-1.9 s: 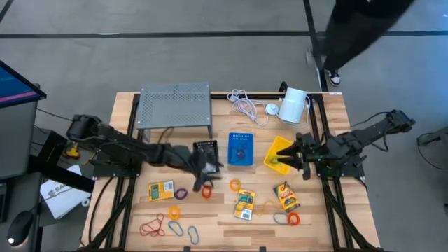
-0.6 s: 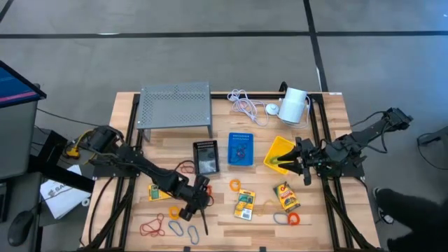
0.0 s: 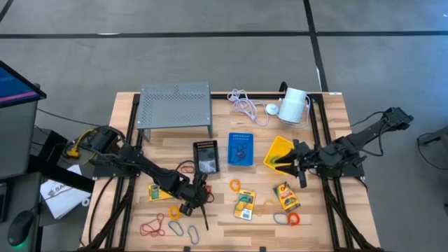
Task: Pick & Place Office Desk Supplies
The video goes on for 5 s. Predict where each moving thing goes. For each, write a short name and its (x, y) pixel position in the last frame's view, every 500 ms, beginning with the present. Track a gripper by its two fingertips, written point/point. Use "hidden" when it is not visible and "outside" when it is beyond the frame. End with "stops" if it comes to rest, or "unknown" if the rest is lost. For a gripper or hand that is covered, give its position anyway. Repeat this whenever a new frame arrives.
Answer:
red hair tie: (206, 191) (206, 191) hidden hidden (214, 157) (212, 158) stops
robot's left gripper: (206, 191)/(201, 201) (204, 195)/(202, 200) (204, 200)/(204, 200) (217, 191)/(217, 191) (212, 160)/(212, 160) (212, 166)/(212, 166) stops
robot's right gripper: (275, 168)/(275, 162) (275, 168)/(274, 163) (275, 168)/(274, 163) (274, 167)/(273, 162) (269, 168)/(268, 161) (246, 158)/(246, 152) (223, 161)/(223, 151) (216, 157)/(218, 148) (216, 157)/(218, 148) (209, 160)/(210, 151) (208, 158)/(208, 157)

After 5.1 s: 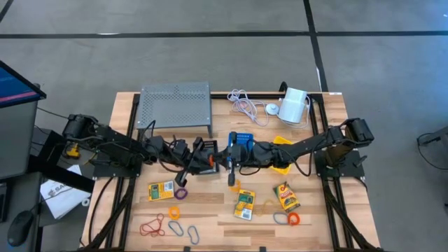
red hair tie: (211, 161) (214, 160) (232, 151) (270, 141) (288, 145) (285, 150) (281, 153) (278, 155) stops
robot's left gripper: (214, 165)/(213, 167) (215, 162)/(212, 170) (212, 160)/(208, 170) (200, 161)/(196, 169) stops
robot's right gripper: (208, 157)/(208, 157) (210, 156)/(210, 156) (227, 147)/(227, 147) (271, 135)/(271, 134) (292, 141)/(292, 141) (286, 147)/(286, 147) (282, 152)/(282, 152) (279, 153)/(279, 153) (279, 155)/(281, 153) (278, 157)/(285, 150) (278, 155)/(285, 149)

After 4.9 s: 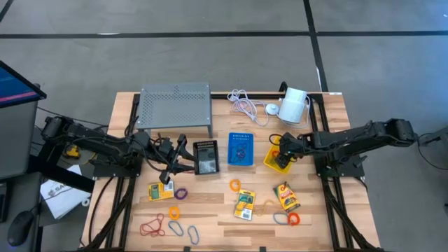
robot's right gripper: (278, 156)/(285, 149) (281, 154)/(285, 148) (291, 163)/(291, 163) (302, 189)/(302, 189) (298, 208)/(298, 208) (300, 218)/(300, 218) (295, 222)/(300, 217) (295, 219)/(300, 214) (295, 217)/(300, 212) (295, 218)/(299, 214) (301, 217)/(301, 217)

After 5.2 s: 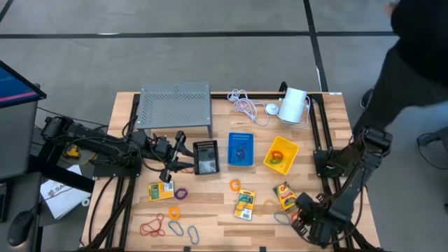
red hair tie: (296, 218) (292, 198) (292, 174) (287, 157) (283, 152) (283, 152) (283, 153) (283, 155) (282, 158) stops
robot's right gripper: (301, 214)/(301, 214) (295, 190)/(295, 190) (299, 163)/(299, 163) (289, 151)/(289, 151) (287, 146)/(287, 146) (286, 150)/(286, 150) (286, 149)/(286, 149) (285, 151)/(285, 151) (284, 156)/(285, 155) (283, 155)/(287, 151) (282, 153)/(286, 148)

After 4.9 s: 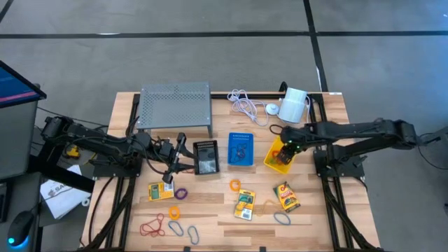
robot's left gripper: (200, 159)/(198, 167) (200, 160)/(198, 167) (205, 156)/(204, 163) (218, 165)/(217, 172) (220, 178)/(217, 186) (226, 197)/(222, 203) (232, 201)/(228, 207) (236, 204)/(232, 209) (237, 205)/(233, 209) (237, 205)/(233, 208) (235, 206)/(235, 207)
robot's right gripper: (282, 152)/(286, 147) (287, 157)/(290, 153) (292, 169)/(295, 166) (291, 182)/(293, 179) (285, 181)/(286, 178) (284, 181)/(286, 177) (285, 181)/(286, 177) (284, 181)/(286, 177) (282, 184)/(284, 179) stops

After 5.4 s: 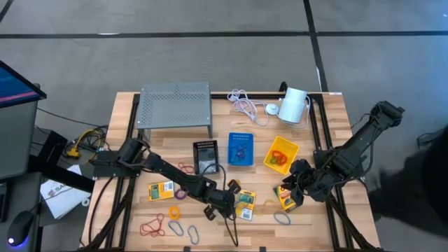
light blue rubber band: (240, 205) (239, 191) (229, 169) (223, 154) (226, 149) (230, 148) (235, 151) (238, 153) (242, 155) stops
robot's left gripper: (233, 204)/(233, 205) (234, 196)/(234, 196) (225, 170)/(225, 170) (219, 159)/(219, 159) (225, 148)/(225, 148) (230, 153)/(230, 153) (234, 156)/(234, 156) (238, 158)/(238, 158) (236, 155)/(236, 157) (235, 153)/(237, 159) (235, 166)/(235, 174)
robot's right gripper: (281, 186)/(283, 182) (282, 186)/(283, 182) (283, 189)/(284, 184) (280, 176)/(282, 172) (276, 160)/(279, 156) (272, 157)/(275, 153) (269, 158)/(272, 154) (269, 159)/(272, 154) (269, 163)/(271, 159) (269, 171)/(271, 166) (265, 183)/(266, 179)

